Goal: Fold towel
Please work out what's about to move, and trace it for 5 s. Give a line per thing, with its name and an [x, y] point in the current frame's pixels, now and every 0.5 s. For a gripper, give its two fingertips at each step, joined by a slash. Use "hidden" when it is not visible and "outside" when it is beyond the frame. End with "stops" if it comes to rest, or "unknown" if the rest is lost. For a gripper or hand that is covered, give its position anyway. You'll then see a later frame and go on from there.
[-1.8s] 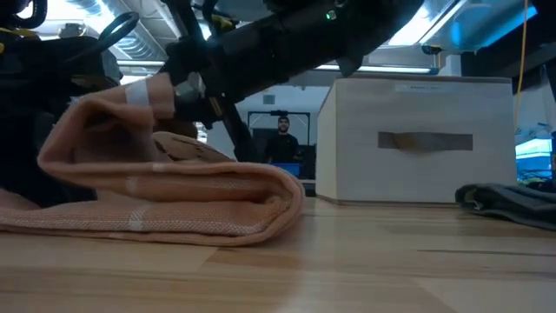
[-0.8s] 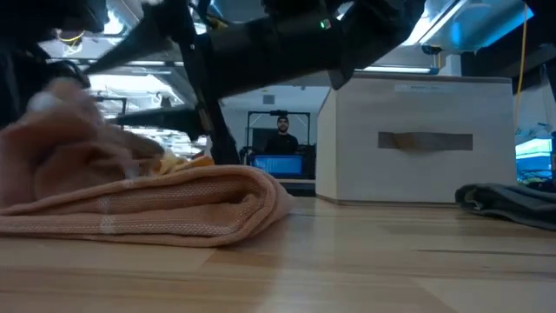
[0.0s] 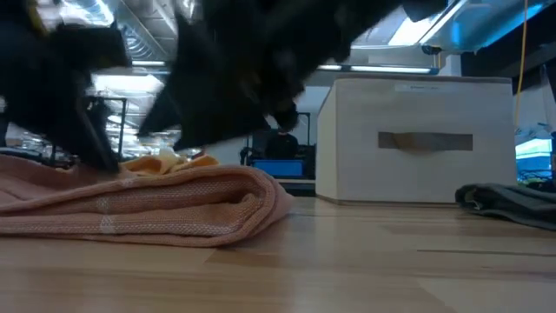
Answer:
salmon pink towel: [130, 203] [128, 205] [126, 207] [136, 206] [149, 205] [163, 209] [200, 212] [291, 210] [317, 211] [318, 212] [323, 216]
robot's left gripper: [118, 171]/[107, 170] [50, 195]/[34, 196] [101, 178]/[91, 180] [90, 198]/[84, 194] [102, 158]/[85, 145] [93, 166]/[78, 157] [73, 211]/[46, 198] [99, 96]/[68, 65] [149, 103]/[137, 82] [216, 193]/[218, 193] [201, 155]/[199, 144]
robot's right gripper: [140, 133]/[174, 146] [224, 216]/[243, 206] [98, 140]/[140, 152] [194, 223]/[212, 215] [206, 133]/[224, 145] [158, 206]/[189, 203] [329, 224]/[309, 207] [233, 184]/[245, 180] [334, 121]/[316, 140] [408, 195]/[367, 193] [371, 111]/[342, 123]

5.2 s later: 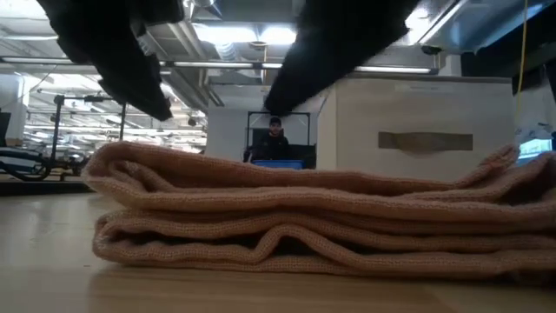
salmon pink towel: [323, 216] [391, 210] [456, 208] stops
yellow towel: hidden [172, 179] [172, 179] [172, 179] [172, 179] [172, 179] [183, 171] [197, 139] [173, 119] [171, 117] [167, 117]
robot's left gripper: [168, 118]/[160, 102] [156, 116]/[147, 102] [135, 129]/[124, 116] [171, 81]/[174, 86] [149, 137]/[149, 146] [143, 154]/[143, 164] [165, 153]/[165, 153] [188, 38]/[188, 38] outside outside outside
robot's right gripper: [267, 123]/[269, 120] [360, 239]/[343, 220] [456, 222]/[429, 203] [362, 17]/[360, 25] [367, 59]/[362, 56] [364, 59]/[359, 55] [360, 54]/[357, 49] [300, 18]/[308, 22] [251, 25]/[258, 32] [271, 109]/[275, 102] [278, 91]/[282, 88]

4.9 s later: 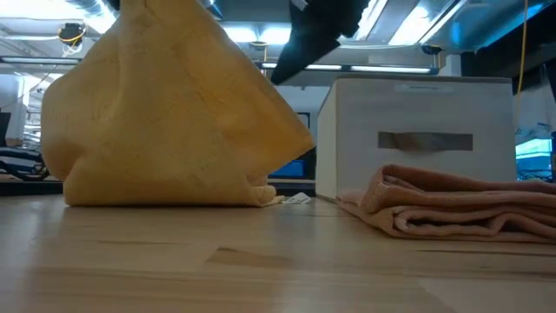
yellow towel: [169, 116] [163, 121] [158, 126] [152, 130] [157, 143] [161, 154] [161, 154] [160, 154] [144, 151] [120, 147] [96, 143]
robot's left gripper: outside outside [130, 6]/[129, 5] [137, 72]/[136, 72] [143, 50]/[133, 30] outside [258, 24]/[256, 3] [266, 36]/[264, 23] outside outside outside
robot's right gripper: [275, 78]/[279, 75] [276, 143]/[279, 137] [275, 16]/[275, 16] outside outside [261, 31]/[261, 31] [263, 30]/[263, 30] [254, 24]/[255, 24] outside [306, 45]/[302, 42] [255, 135]/[256, 127]

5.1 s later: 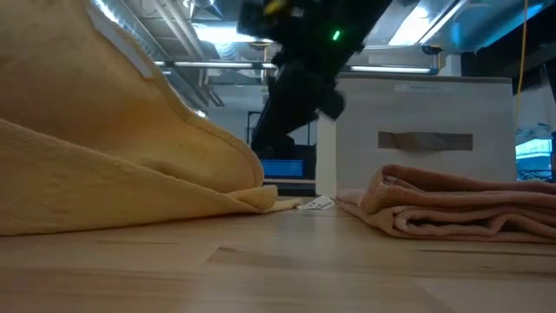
yellow towel: [96, 143] [96, 143] [97, 141] [126, 113] [186, 97] [215, 83] [195, 83] [204, 106] [204, 107] [204, 109] [195, 156]
robot's right gripper: [254, 144]/[255, 136] [250, 174]/[249, 166] [252, 151]/[251, 150] outside outside outside outside outside outside outside outside

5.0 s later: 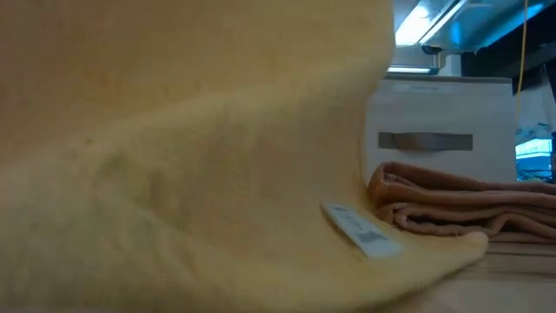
yellow towel: [195, 156] [161, 143] [139, 130] [162, 130] [172, 149] [182, 176] [192, 185] [195, 187] [195, 187] [198, 189] [186, 168]
robot's right gripper: outside outside outside [339, 33]/[339, 33] [379, 118]/[379, 118] [375, 123]/[375, 123] [374, 123]/[374, 123] [367, 118]/[367, 118] stops

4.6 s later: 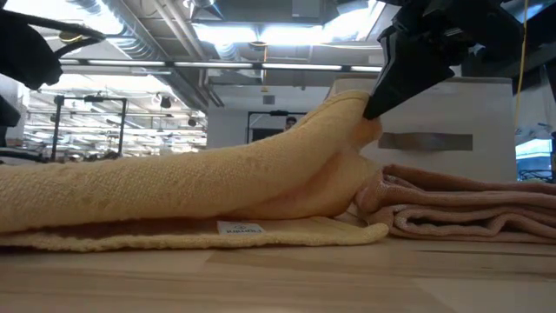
yellow towel: [198, 190] [183, 163] [167, 137] [164, 123] [170, 120] [175, 119] [180, 115] [186, 115] [182, 113] [184, 109] [193, 110]
robot's right gripper: [364, 116]/[364, 116] [364, 116]/[364, 116] [365, 68]/[365, 68] outside outside outside outside outside outside outside outside

